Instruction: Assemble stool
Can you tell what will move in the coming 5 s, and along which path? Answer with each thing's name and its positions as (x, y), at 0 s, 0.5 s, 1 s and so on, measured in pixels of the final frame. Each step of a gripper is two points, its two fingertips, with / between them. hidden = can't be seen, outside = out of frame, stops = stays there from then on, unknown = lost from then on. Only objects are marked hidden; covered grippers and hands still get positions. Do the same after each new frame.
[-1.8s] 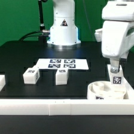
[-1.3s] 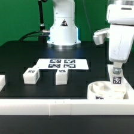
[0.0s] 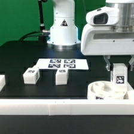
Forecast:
round white stool seat: (107, 93) (107, 93) (106, 91) (105, 89) (105, 90) stops
white tagged stool leg: (119, 78) (121, 78) (122, 79) stops
gripper: (113, 70)/(126, 70) (115, 69)/(128, 71) (120, 69)/(128, 72) (125, 69)/(123, 73) (124, 61)/(123, 67) (110, 49)/(112, 54) (110, 50)/(113, 55) (84, 58)/(89, 62) (81, 59)/(96, 63) (71, 63)/(93, 64) (63, 70)/(85, 69)

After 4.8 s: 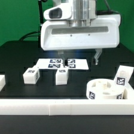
white tagged stool leg: (62, 76) (62, 76) (62, 76) (62, 76) (62, 76) (62, 76) (69, 70) (74, 65) (75, 65) (75, 65) (80, 66)
gripper: (68, 65)/(92, 64) (42, 74)/(64, 73) (45, 74)/(67, 72) (49, 72)/(70, 70) (51, 76)/(71, 75) (53, 78)/(68, 77) (59, 75)/(69, 75) (70, 63)/(80, 62) (72, 66)/(83, 65) (71, 61)/(83, 61) (79, 63)/(92, 63)

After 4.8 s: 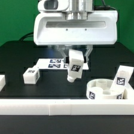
round white stool seat: (105, 90) (105, 90) (105, 90) (105, 90) (105, 90) (105, 90) (103, 91) (103, 91) (104, 91) stops
white tagged stool leg: (75, 65) (87, 68) (100, 67) (97, 69) (94, 72) (97, 73) (97, 76) (97, 76) (97, 76) (93, 78) (93, 78)
gripper: (69, 63)/(82, 62) (81, 65)/(94, 65) (94, 64)/(108, 62) (91, 65)/(105, 64) (86, 69)/(99, 67) (91, 70)/(104, 69) (91, 74)/(104, 72) (89, 74)/(102, 73) (89, 74)/(107, 72) (84, 59)/(111, 56) (85, 61)/(112, 59)

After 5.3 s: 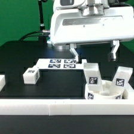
round white stool seat: (104, 91) (104, 91) (104, 91) (104, 92) (104, 93) (104, 93) (104, 94) (106, 94) (107, 94) stops
white tagged stool leg: (121, 81) (121, 81) (121, 81) (121, 81) (121, 82) (121, 82) (122, 82) (123, 80) (124, 78) (119, 77) (115, 76)
white tagged stool leg: (93, 78) (93, 78) (93, 78) (93, 78) (93, 78) (94, 79) (97, 79) (102, 80) (108, 80) (114, 82) (119, 83)
gripper: (82, 63)/(109, 61) (85, 64)/(110, 59) (86, 67)/(107, 61) (90, 71)/(98, 62) (93, 78)/(96, 68) (93, 75)/(95, 70) (91, 75)/(101, 72) (95, 75)/(109, 74) (102, 74)/(114, 75) (114, 75)/(119, 78) (119, 74)/(121, 81)

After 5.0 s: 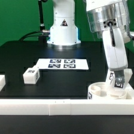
white tagged stool leg: (115, 76) (115, 76) (115, 76) (115, 76) (114, 76) (114, 76) (113, 75) (113, 75) (112, 75) (109, 75) (107, 75)
gripper: (119, 74)/(121, 81) (113, 65)/(130, 69) (108, 68)/outside (109, 71)/outside (119, 74)/(133, 67) (119, 76)/(122, 67) (118, 77)/(116, 70) (116, 78)/(115, 72) (112, 78)/(120, 74) (114, 77)/(128, 76) (113, 76)/(126, 77)

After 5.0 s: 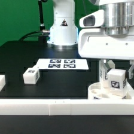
white tagged stool leg: (117, 83) (117, 82) (116, 82) (116, 82) (115, 82) (115, 82) (115, 82) (114, 82) (117, 82) (119, 82) (120, 82)
gripper: (113, 76)/(126, 77) (119, 75)/(127, 78) (118, 71)/(129, 76) (115, 60)/outside (114, 63)/outside (114, 66)/outside (115, 72)/(124, 67) (114, 74)/(120, 70) (113, 74)/(122, 71) (114, 73)/(128, 73) (114, 73)/(127, 74)

